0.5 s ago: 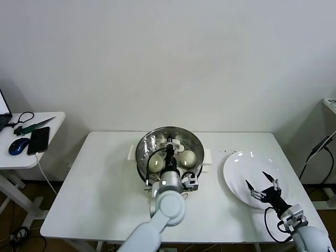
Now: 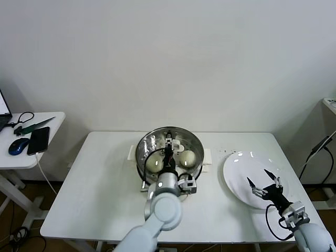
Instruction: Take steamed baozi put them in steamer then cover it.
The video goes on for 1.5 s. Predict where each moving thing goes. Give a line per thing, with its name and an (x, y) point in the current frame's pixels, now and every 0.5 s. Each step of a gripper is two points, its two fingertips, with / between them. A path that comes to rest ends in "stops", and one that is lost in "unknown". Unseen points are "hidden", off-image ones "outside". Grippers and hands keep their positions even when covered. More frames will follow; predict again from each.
robot's left gripper: (169, 131)/(171, 140) (159, 132)/(164, 148) (121, 136)/(136, 149) (90, 155)/(114, 160)

